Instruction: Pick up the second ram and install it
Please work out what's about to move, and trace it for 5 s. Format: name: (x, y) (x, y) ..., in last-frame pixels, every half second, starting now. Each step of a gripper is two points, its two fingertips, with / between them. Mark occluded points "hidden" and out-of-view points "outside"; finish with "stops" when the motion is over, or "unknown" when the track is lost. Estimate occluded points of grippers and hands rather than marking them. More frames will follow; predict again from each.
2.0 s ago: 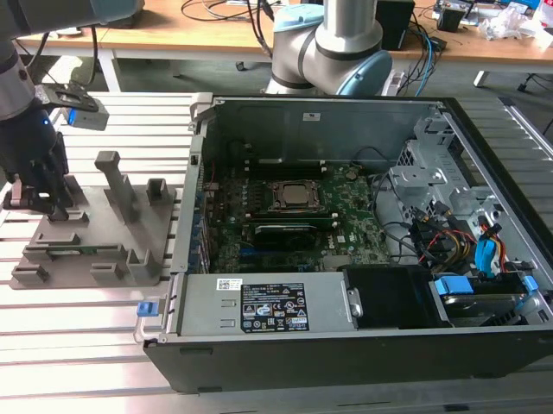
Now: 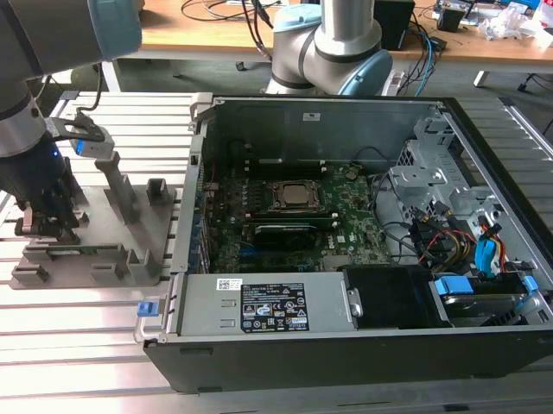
gripper: (71, 237)/(68, 248) (73, 240)/(70, 251) (73, 249)/(70, 261) (77, 255)/(74, 266) (76, 259)/(76, 262) stops

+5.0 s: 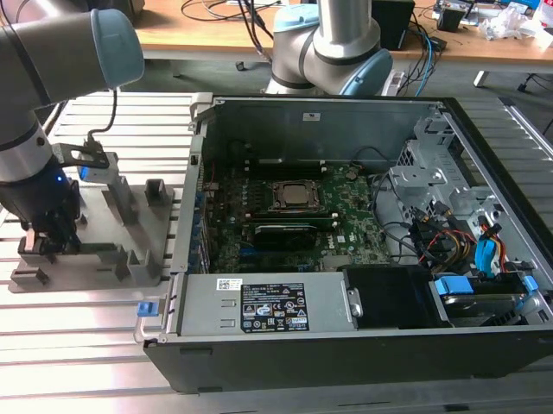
green RAM stick: (69, 249) (66, 246) (64, 243) (63, 241) (61, 238) (59, 235) (57, 231) (54, 226) (52, 222) (50, 219) (46, 215)
gripper: (74, 258)/(73, 260) (72, 255)/(71, 257) (70, 252)/(69, 255) (68, 250)/(67, 253) (67, 248)/(66, 251) (64, 245)/(63, 247) (62, 241)/(60, 244) (59, 237)/(57, 239) (56, 233)/(55, 236) (54, 230)/(53, 233) (52, 228)/(51, 231)

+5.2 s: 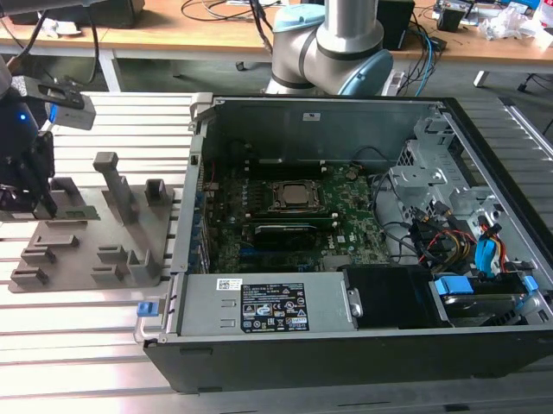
green RAM stick: (45, 213) (40, 205) (34, 198) (29, 190) (24, 183) (19, 176) (14, 169) (9, 162) (11, 158) (17, 154) (23, 151)
gripper: (50, 225)/(49, 228) (46, 219)/(45, 222) (40, 211)/(39, 214) (34, 204)/(33, 206) (29, 195)/(27, 198) (24, 189)/(23, 192) (20, 183)/(18, 186) (15, 177)/(14, 180) (8, 167)/(7, 170) (5, 162)/(3, 165) (5, 162)/(3, 164)

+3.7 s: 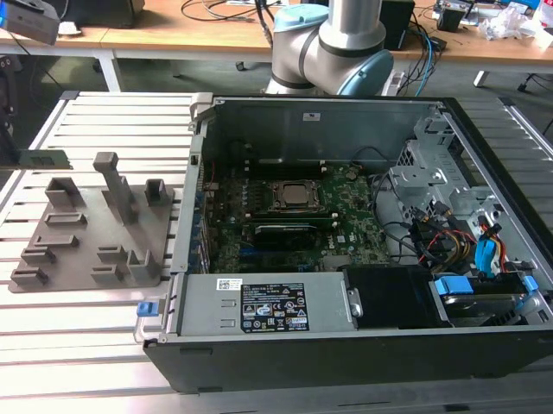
green RAM stick: (7, 160) (13, 156) (19, 153) (25, 150) (31, 146) (48, 145) (73, 145) (97, 145) (121, 145) (146, 145) (173, 145)
gripper: (13, 174)/(12, 176) (7, 165)/(5, 167) (5, 162)/(3, 164) (10, 162)/(9, 164) (27, 161)/(26, 164) (52, 161)/(51, 164) (78, 160)/(77, 163) (99, 160)/(98, 163) (124, 160)/(123, 162) (148, 159)/(148, 162) (171, 159)/(171, 161)

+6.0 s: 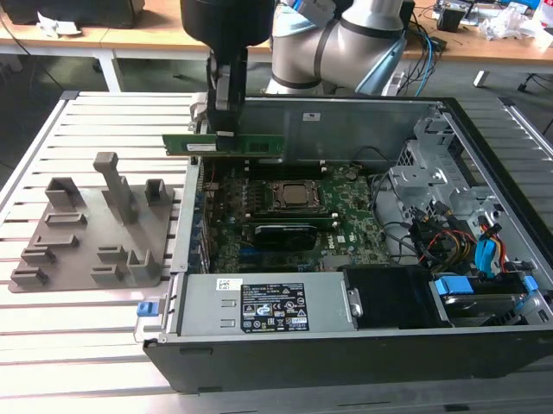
green RAM stick: (224, 145) (250, 145) (280, 145) (301, 145) (316, 145) (327, 145) (333, 140) (330, 143) (328, 147) (327, 151) (326, 156)
gripper: (220, 158)/(220, 160) (245, 157)/(244, 160) (274, 157)/(274, 159) (299, 156)/(299, 158) (311, 156)/(311, 158) (324, 155)/(324, 158) (331, 152)/(331, 154) (327, 153)/(327, 155) (326, 155)/(326, 157) (324, 161)/(325, 163) (324, 165)/(324, 167)

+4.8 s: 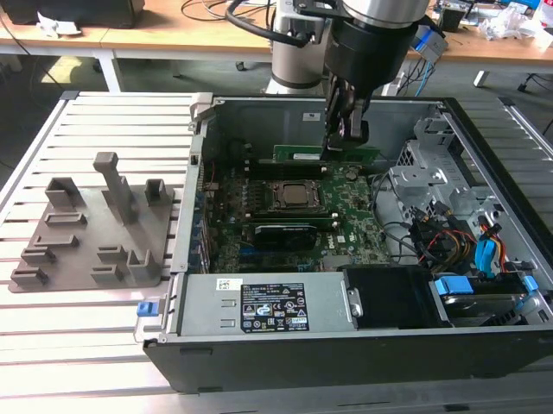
green RAM stick: (326, 155) (325, 157) (325, 159) (325, 159) (325, 159) (323, 165) (322, 171) (321, 175) (320, 179) stops
gripper: (324, 163)/(324, 166) (323, 167)/(323, 169) (323, 167)/(323, 170) (323, 167)/(323, 170) (323, 167)/(323, 170) (322, 173)/(322, 175) (321, 179)/(321, 181) (320, 182)/(321, 185) (320, 186)/(320, 188) (319, 189)/(319, 192) (318, 191)/(318, 193)

